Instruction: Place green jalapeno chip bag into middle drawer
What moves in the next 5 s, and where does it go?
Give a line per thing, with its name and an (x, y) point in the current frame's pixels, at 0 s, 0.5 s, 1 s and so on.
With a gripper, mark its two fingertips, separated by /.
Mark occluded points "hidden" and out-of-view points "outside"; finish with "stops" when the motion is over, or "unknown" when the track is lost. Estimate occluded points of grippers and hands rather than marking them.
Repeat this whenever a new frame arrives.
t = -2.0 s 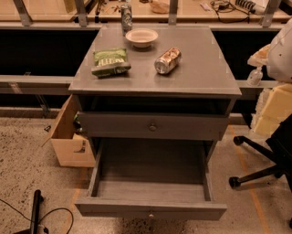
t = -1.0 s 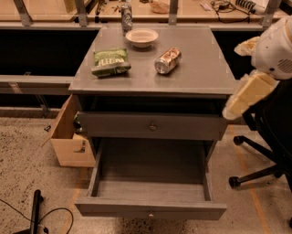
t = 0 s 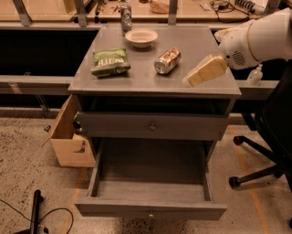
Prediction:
green jalapeno chip bag: (111, 63) (111, 63) (111, 63) (111, 63) (111, 63) (109, 62) (107, 61) (107, 60) (106, 58) stops
robot gripper: (185, 83)/(215, 34) (169, 83)/(199, 35) (148, 79)/(177, 37) (126, 75)/(153, 39) (109, 69)/(133, 41) (105, 66)/(122, 47) (100, 70)/(113, 56) (99, 70)/(111, 57) (101, 68)/(110, 58) (101, 68)/(110, 58) (101, 58)/(109, 50)

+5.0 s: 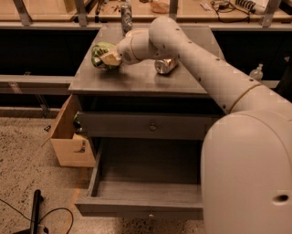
green jalapeno chip bag: (106, 56) (98, 41) (92, 51) (83, 86) (81, 116) (87, 122) (107, 143) (129, 159) (144, 163) (152, 168) (147, 167)
robot gripper: (101, 58)/(109, 50) (92, 43)/(102, 33) (86, 51)/(98, 41) (78, 86)/(92, 77) (76, 114)/(91, 106) (82, 121)/(97, 113) (101, 143)/(115, 135) (124, 158)/(136, 153) (139, 162)/(150, 157) (146, 167)/(156, 163) (142, 168)/(151, 163)

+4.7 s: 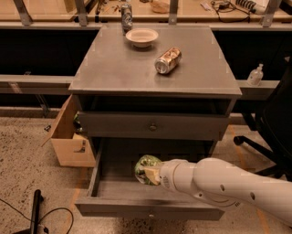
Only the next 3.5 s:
green jalapeno chip bag: (149, 170) (146, 166) (144, 169) (143, 175) (143, 182) stops
robot gripper: (144, 169)/(154, 165) (141, 167)/(150, 162) (139, 170)/(148, 164) (138, 175)/(147, 168) (137, 181)/(146, 172) (139, 187)/(155, 167) (141, 193)/(165, 163) (142, 197)/(172, 160)

